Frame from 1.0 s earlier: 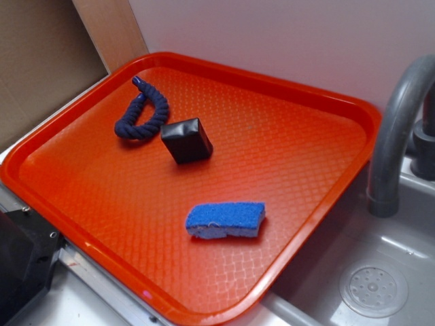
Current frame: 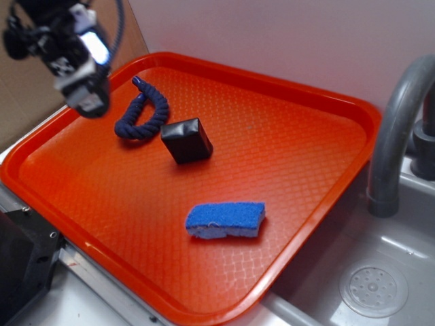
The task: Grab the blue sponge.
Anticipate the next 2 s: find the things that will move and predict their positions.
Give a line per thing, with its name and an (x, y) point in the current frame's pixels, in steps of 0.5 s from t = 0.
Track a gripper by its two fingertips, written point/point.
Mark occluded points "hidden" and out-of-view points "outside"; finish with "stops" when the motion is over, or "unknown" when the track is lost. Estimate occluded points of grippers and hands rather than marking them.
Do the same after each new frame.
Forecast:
blue sponge: (225, 220) (225, 220) (225, 220) (230, 211) (203, 202)
robot's right gripper: (110, 56)/(112, 92) (217, 131)/(207, 178) (236, 184)/(226, 234) (246, 197)/(239, 236) (219, 185)/(219, 222)

